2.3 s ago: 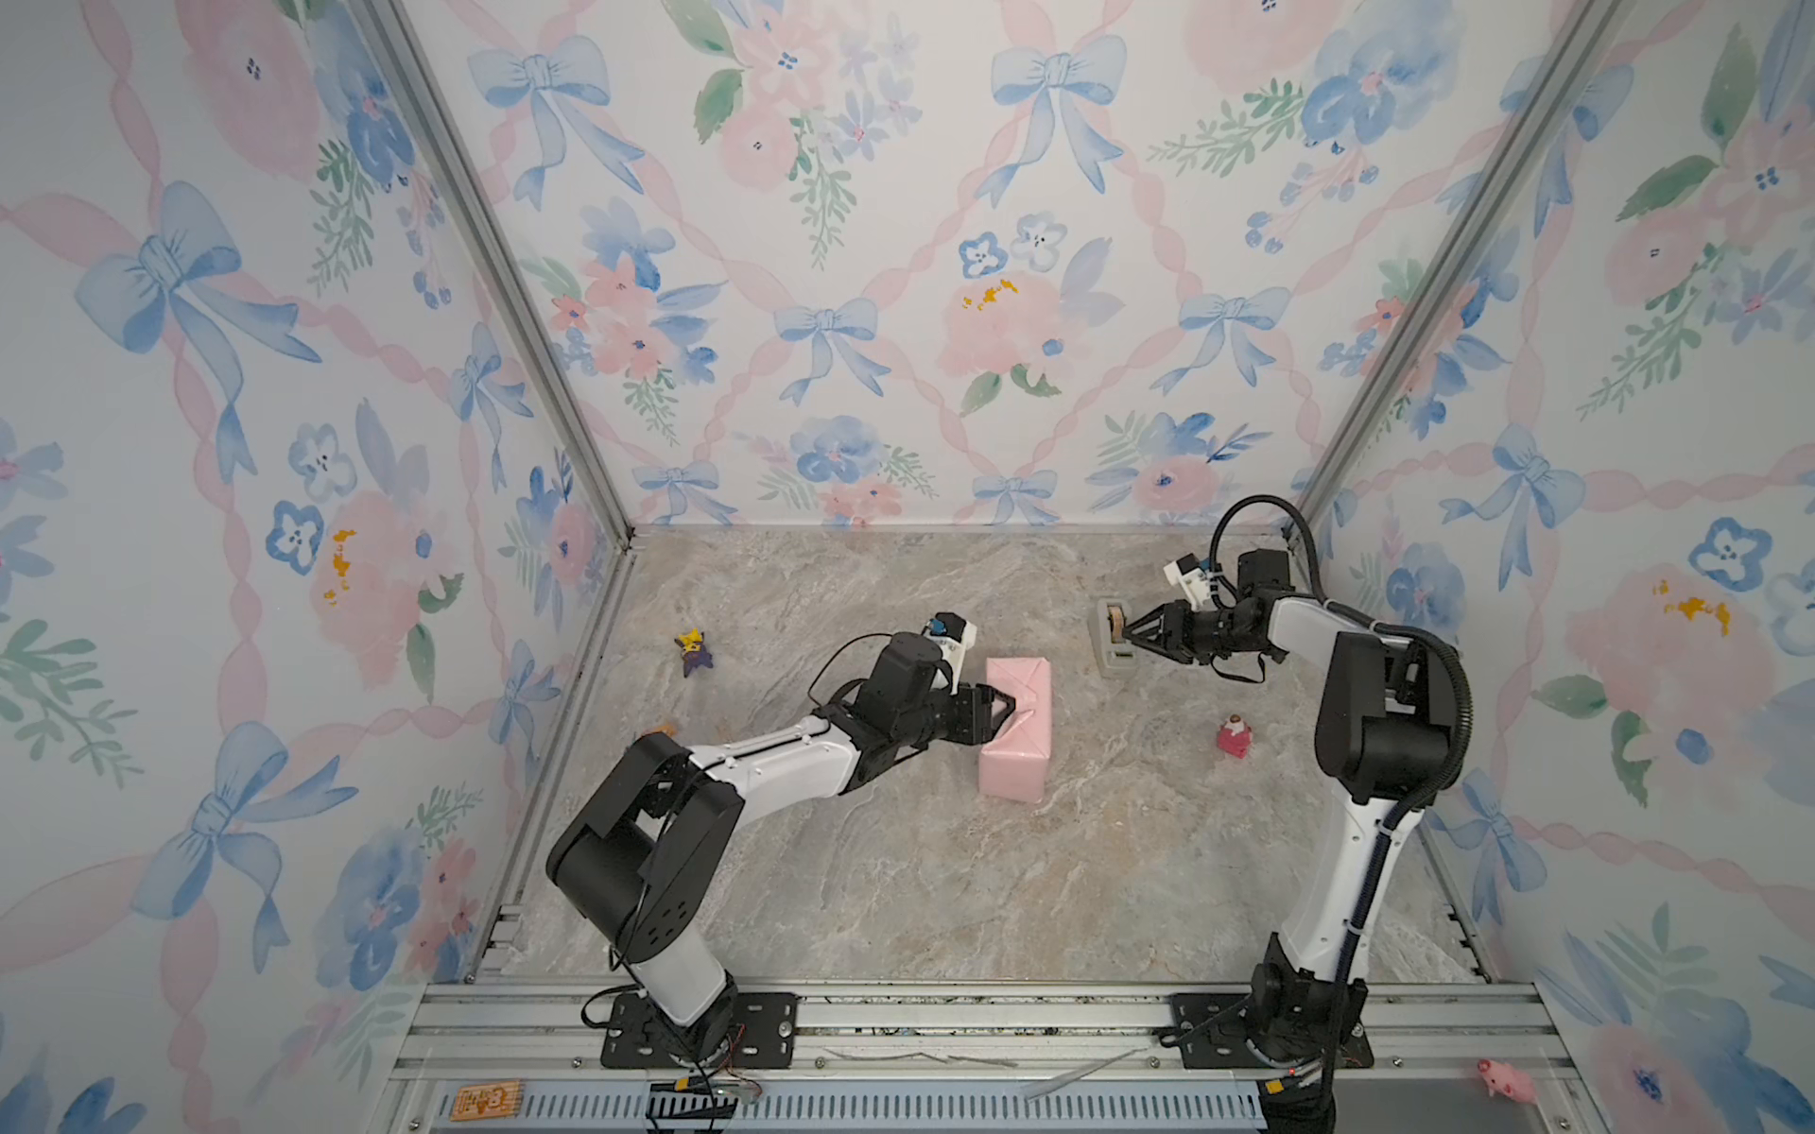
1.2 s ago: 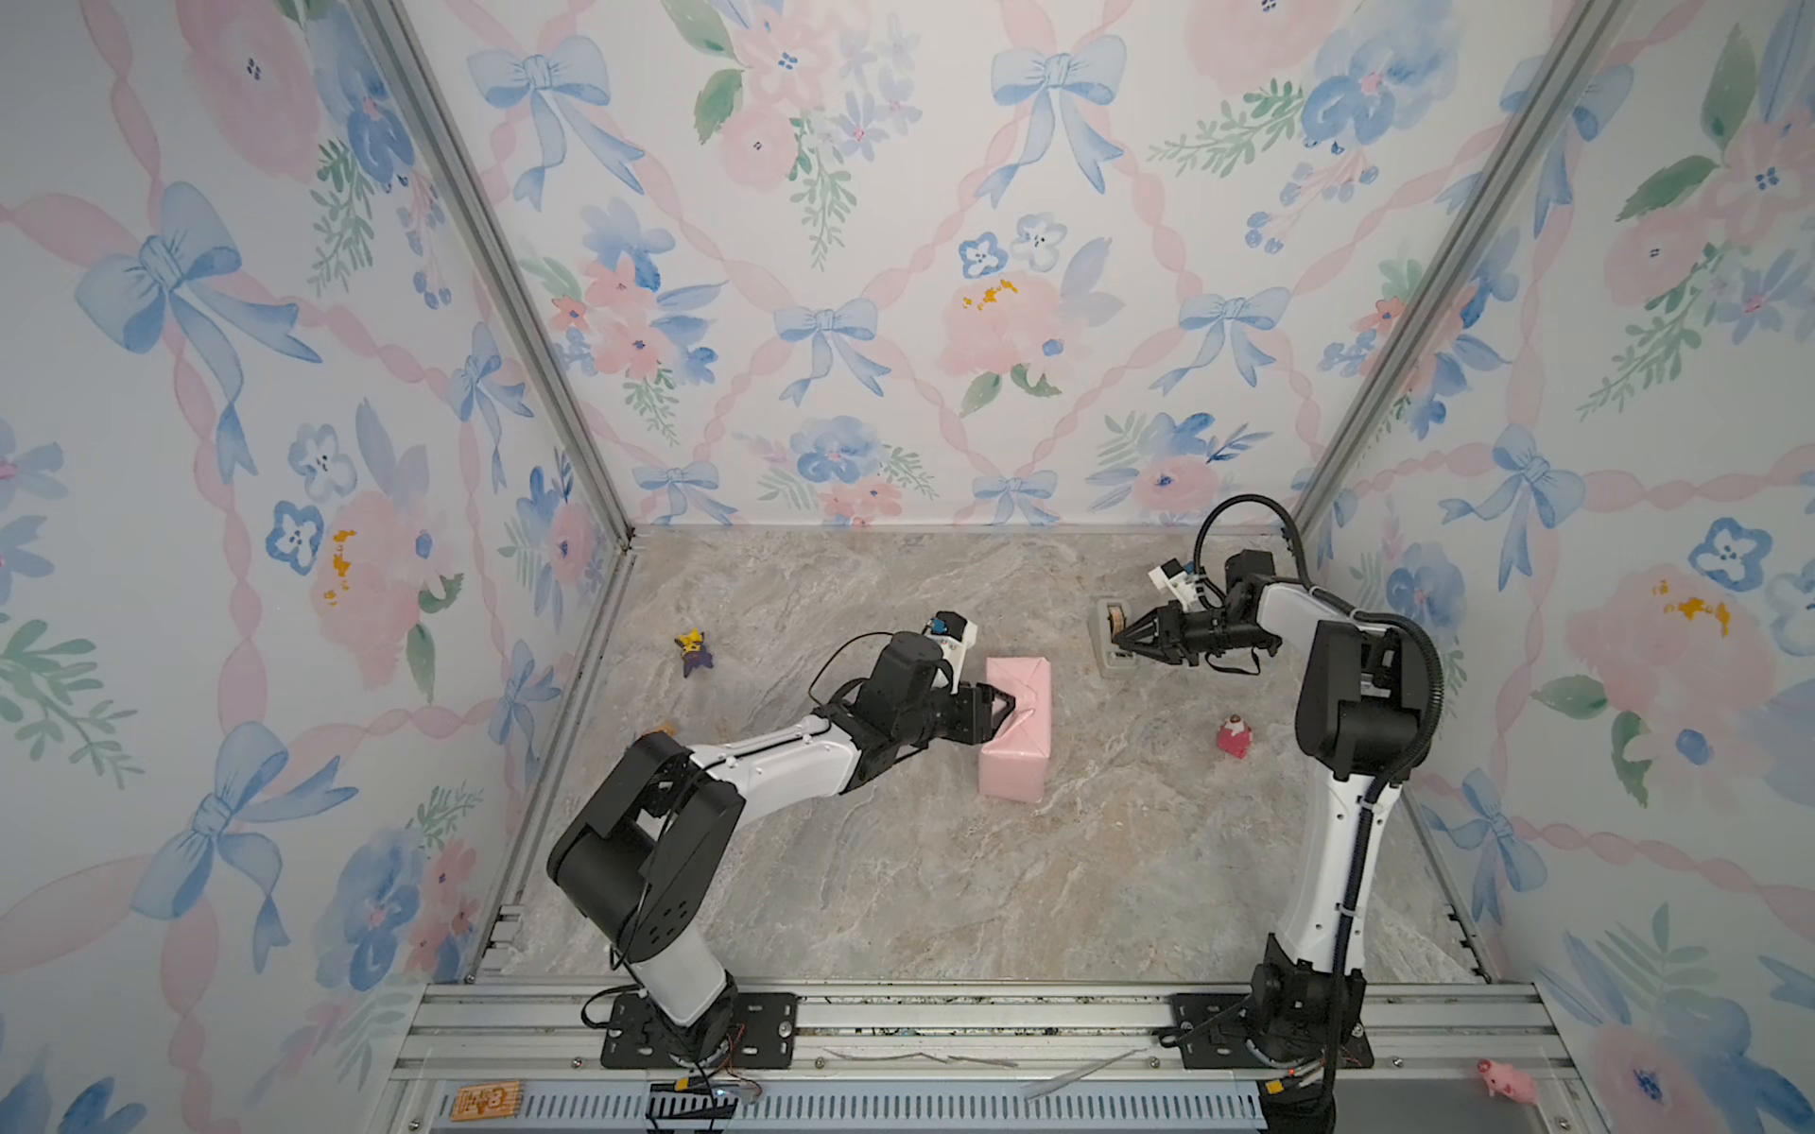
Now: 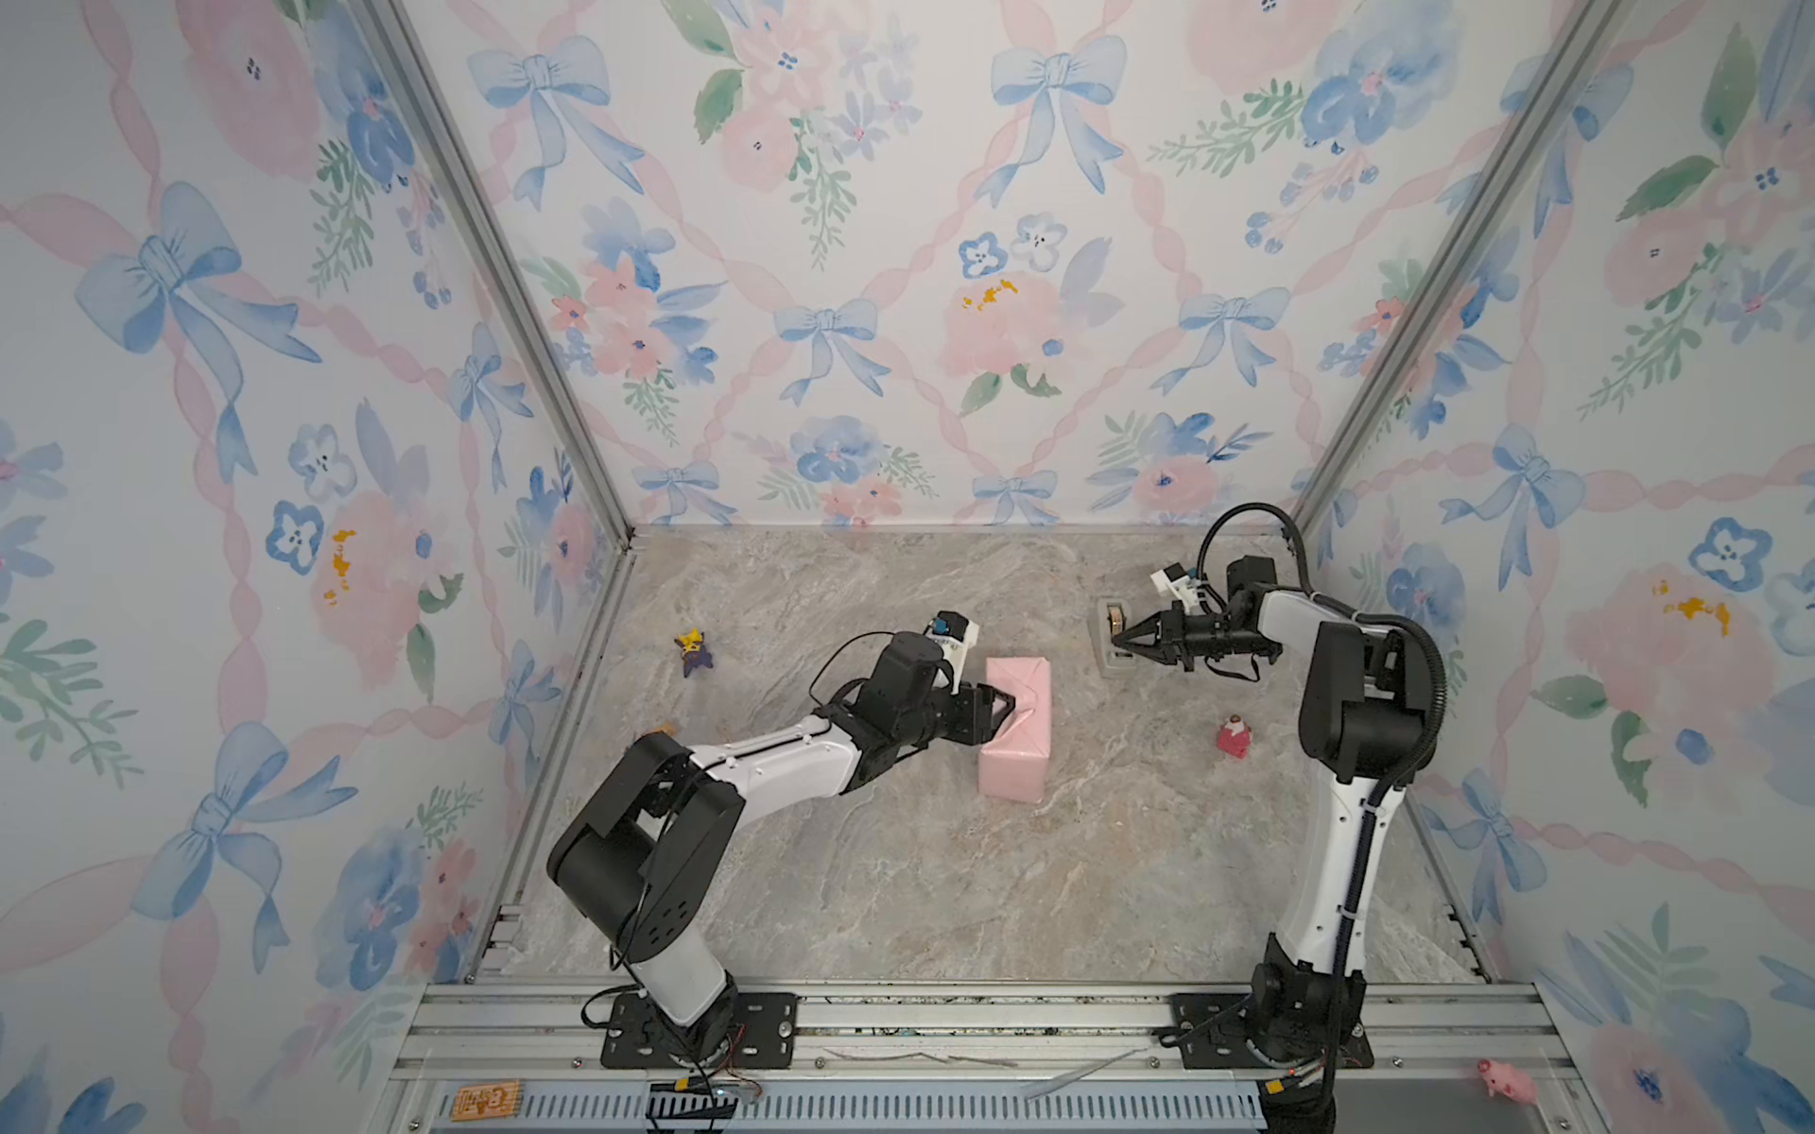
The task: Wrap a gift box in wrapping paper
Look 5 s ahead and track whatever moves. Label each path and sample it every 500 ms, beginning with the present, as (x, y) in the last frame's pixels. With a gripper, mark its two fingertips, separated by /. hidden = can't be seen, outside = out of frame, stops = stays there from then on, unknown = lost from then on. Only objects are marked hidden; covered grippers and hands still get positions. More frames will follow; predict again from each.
robot's right gripper: (1115, 640)/(1116, 641) (1123, 633)/(1123, 633) (1128, 668)/(1128, 668) (1127, 694)/(1127, 694) (1128, 708)/(1128, 709) (1141, 709)/(1141, 709) (1146, 718)/(1146, 719) (1136, 660)/(1137, 661) (1045, 670)/(1045, 670) (1022, 686)/(1023, 686) (1025, 696)/(1026, 696)

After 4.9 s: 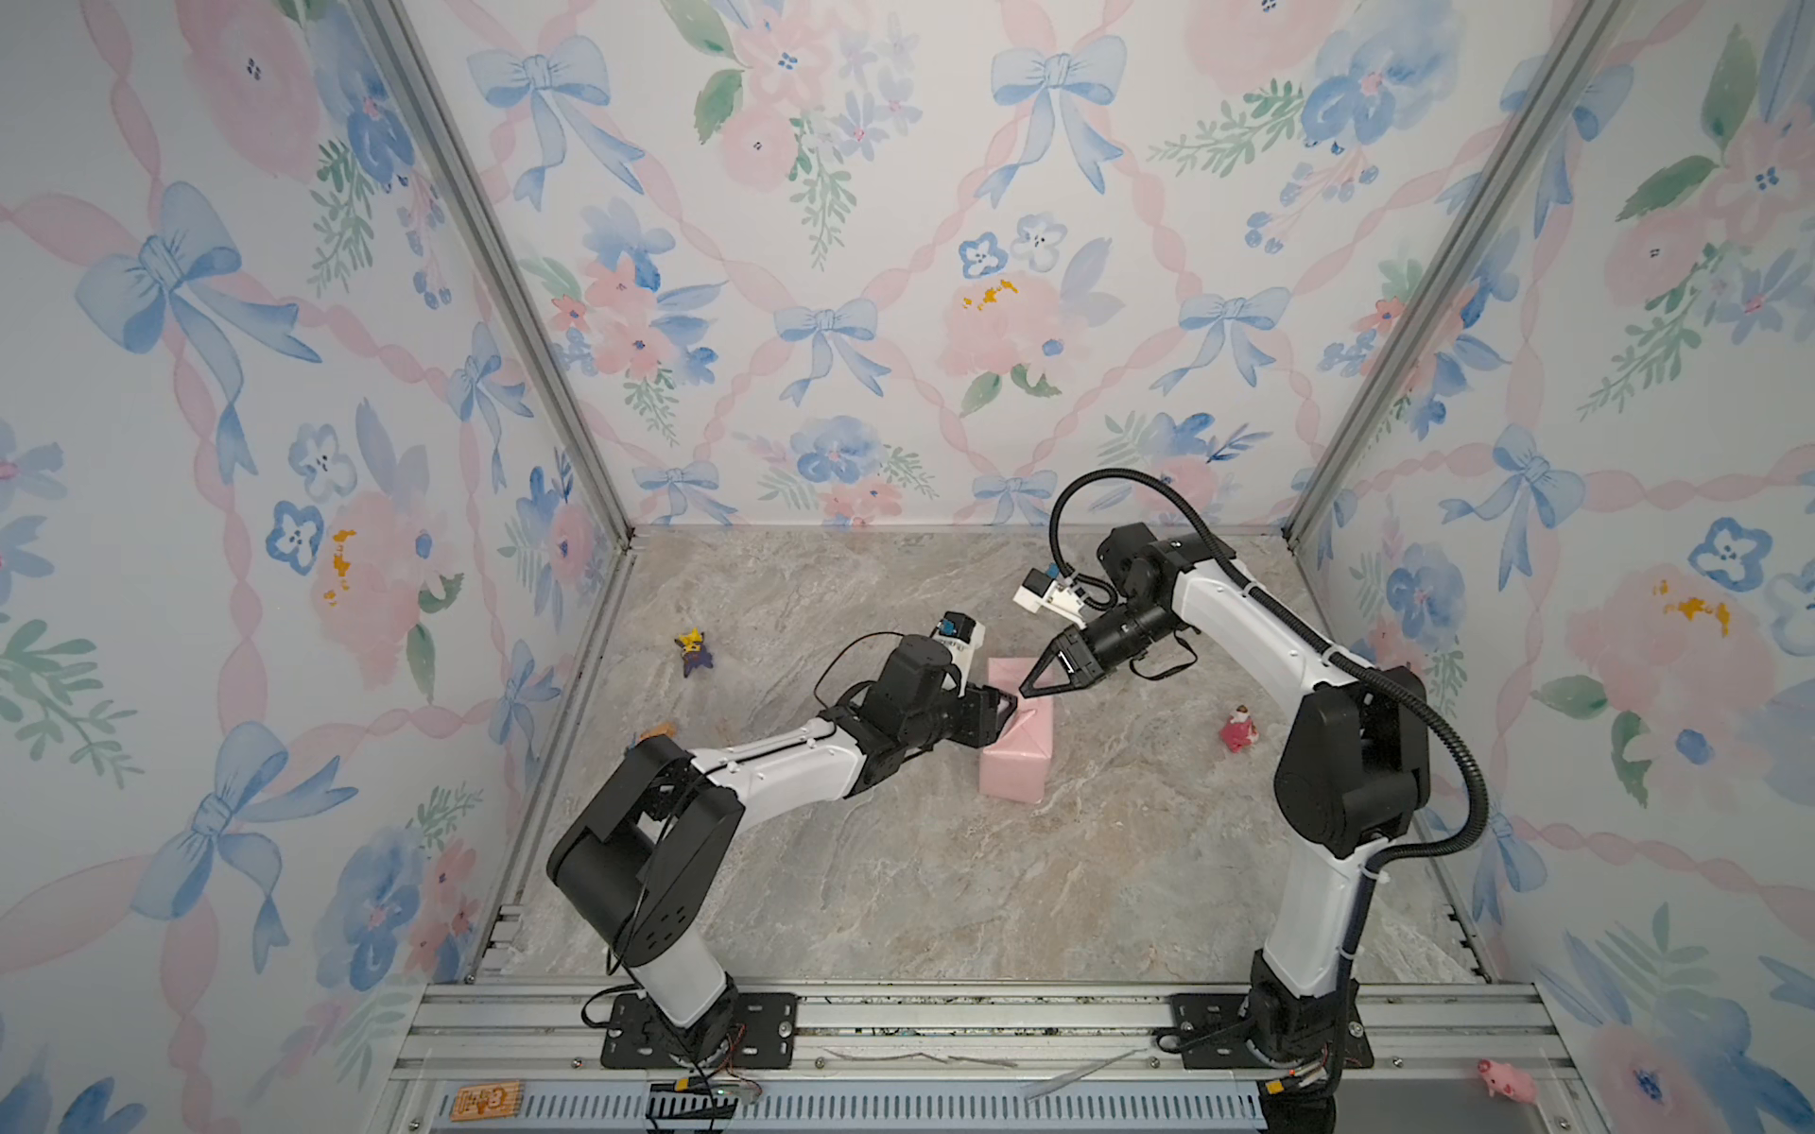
robot's left gripper: (981, 695)/(1013, 703) (981, 695)/(1014, 704) (981, 695)/(1014, 704) (981, 695)/(1014, 704) (981, 694)/(1015, 703) (979, 691)/(1013, 700) (979, 682)/(1011, 692) (1013, 659)/(1024, 663) (1025, 679)/(1032, 681) stops
robot's right gripper: (1023, 694)/(1023, 693) (1034, 705)/(1035, 705) (1044, 711)/(1044, 711) (1043, 713)/(1044, 713) stops

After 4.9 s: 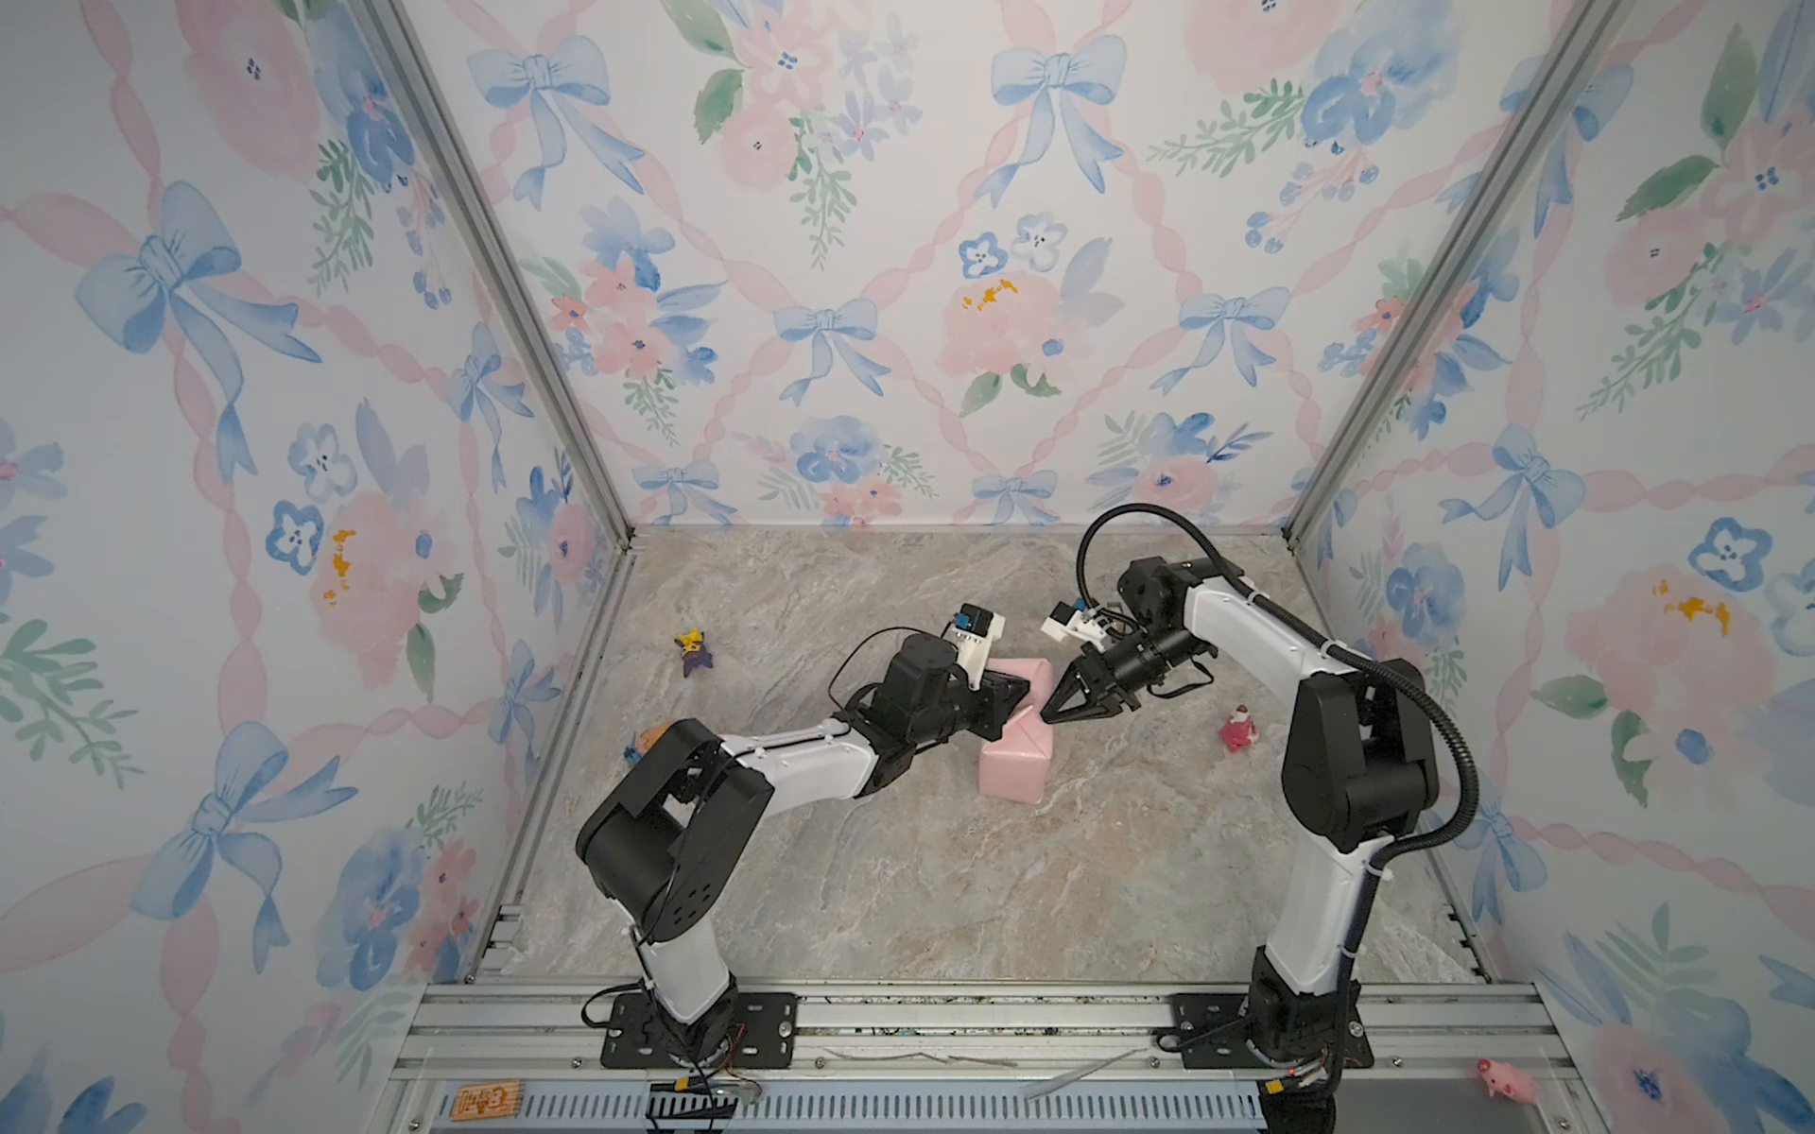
robot's left gripper: (1021, 685)/(1027, 687) (1023, 686)/(1029, 688) (1024, 687)/(1031, 691) (1023, 688)/(1030, 692) (1023, 689)/(1030, 693) (1023, 689)/(1030, 693) (1023, 689)/(1030, 693) (1024, 688)/(1030, 693) (1024, 688)/(1031, 692) (1022, 665)/(1053, 685) (951, 679)/(986, 686)
robot's right gripper: (1045, 718)/(1048, 720) (1059, 729)/(1066, 733) (1084, 690)/(1104, 698) (1043, 696)/(1066, 704) (1039, 708)/(1055, 714) (1052, 720)/(1068, 727) (1061, 721)/(1080, 731) (1070, 713)/(1075, 716) (1050, 721)/(1054, 722) (1079, 725)/(1091, 730) (1044, 718)/(1055, 722)

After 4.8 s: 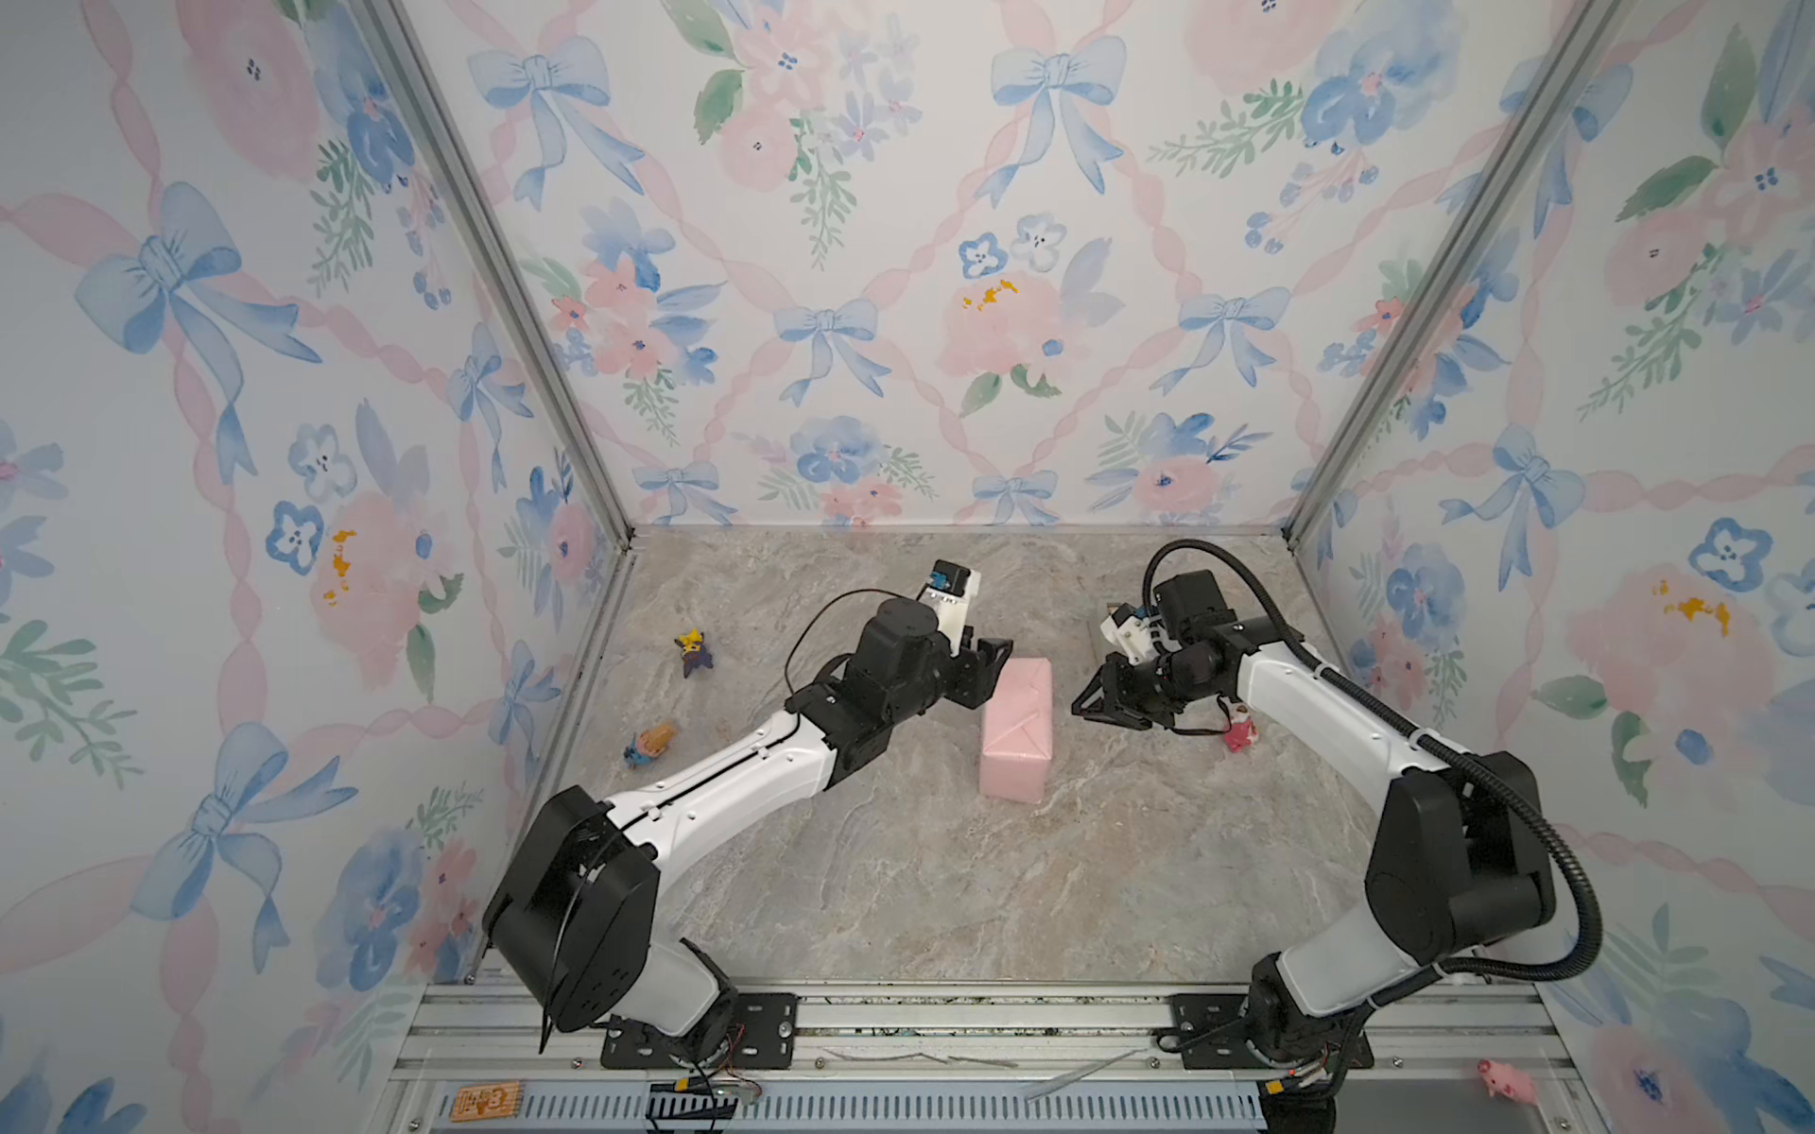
pink wrapped gift box: (1015, 729) (985, 725) (950, 722) (977, 731) (991, 737) (985, 731) (972, 725) (948, 724) (924, 723) (971, 732) (986, 734)
robot's left gripper: (974, 633)/(1011, 646) (966, 692)/(994, 696) (966, 690)/(994, 696) (938, 686)/(971, 690) (948, 724)/(975, 723) (946, 713)/(972, 712) (958, 687)/(987, 689) (992, 699)/(1020, 704) (897, 673)/(934, 670) (916, 720)/(949, 719) (788, 667)/(850, 665)
robot's right gripper: (1072, 710)/(1083, 715) (1012, 721)/(1023, 725) (1006, 729)/(1019, 735) (1055, 714)/(1076, 724) (1020, 736)/(1039, 748) (1017, 733)/(1032, 745) (1013, 731)/(1028, 744) (1015, 735)/(1032, 750) (1027, 715)/(1051, 727) (1113, 672)/(1139, 683) (1186, 668)/(1247, 687)

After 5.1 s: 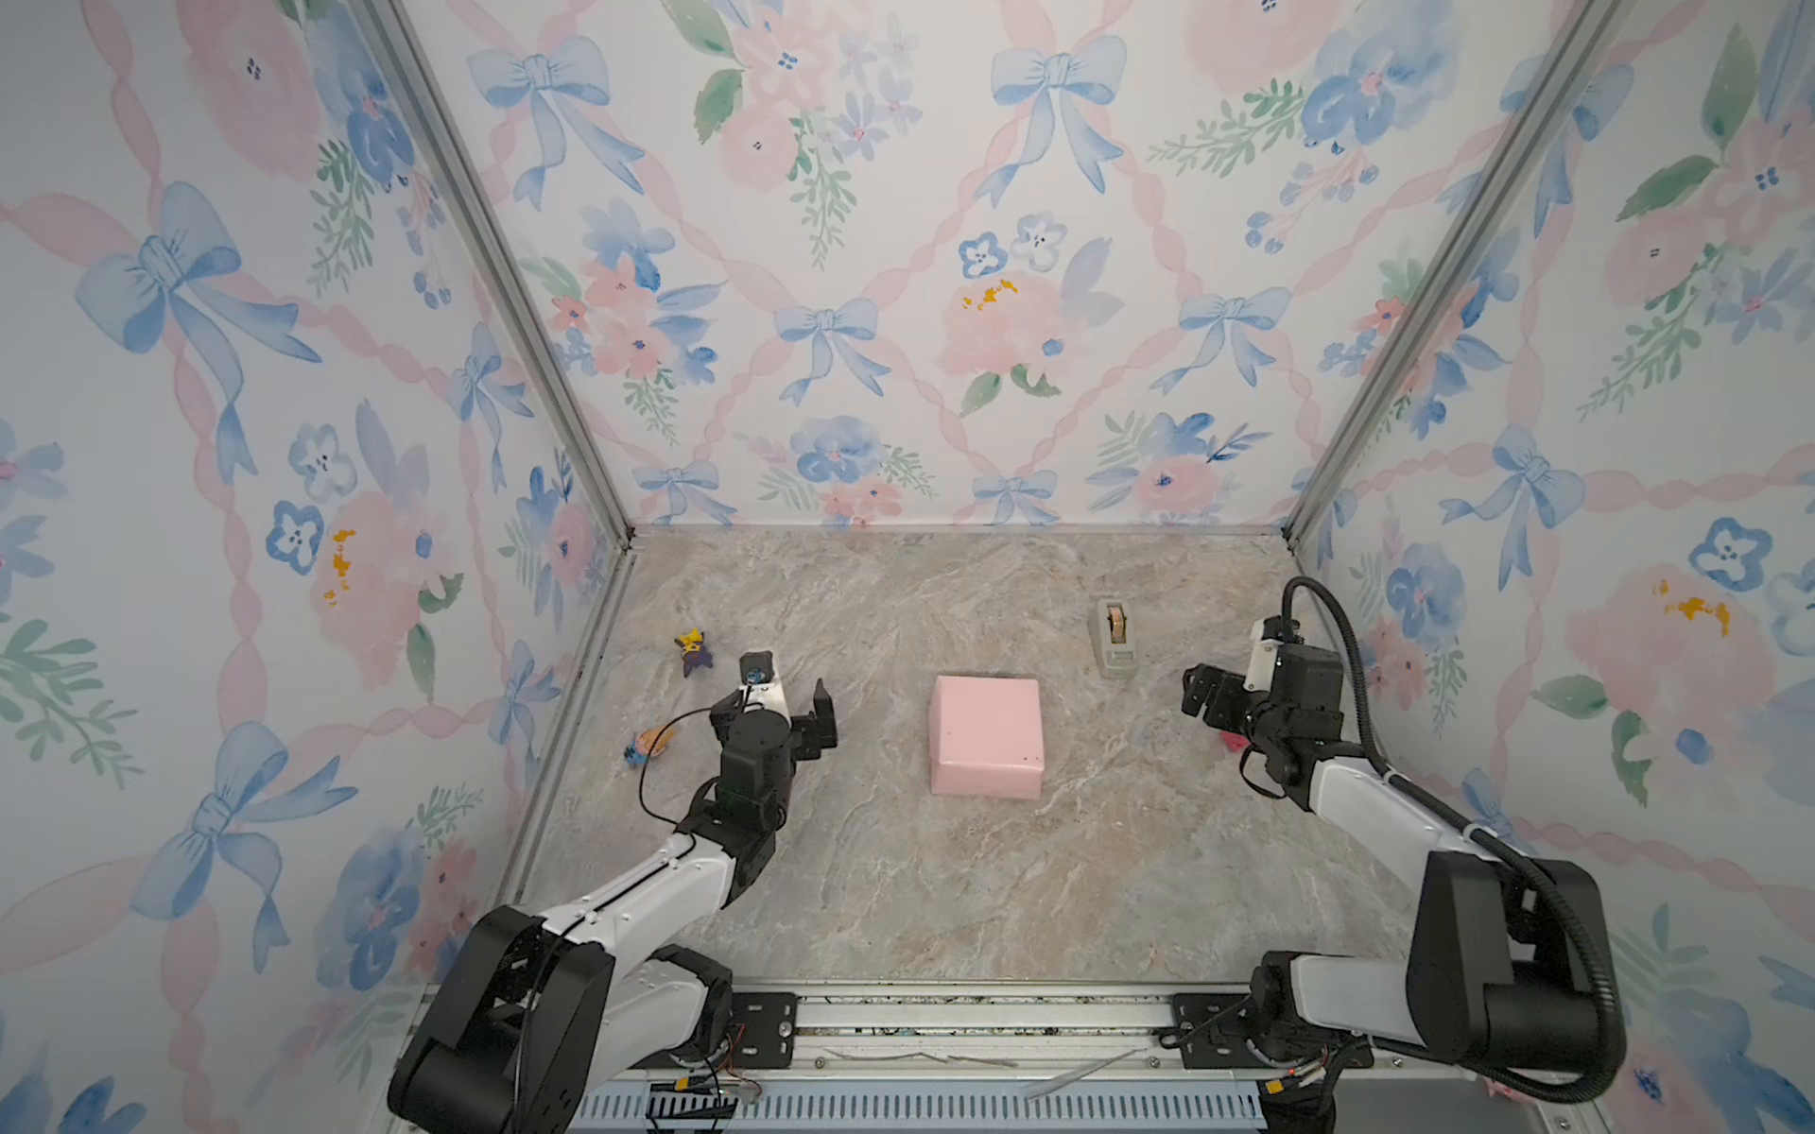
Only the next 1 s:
robot's left gripper: (748, 687)/(819, 682) (715, 691)/(785, 692) (697, 691)/(766, 689)

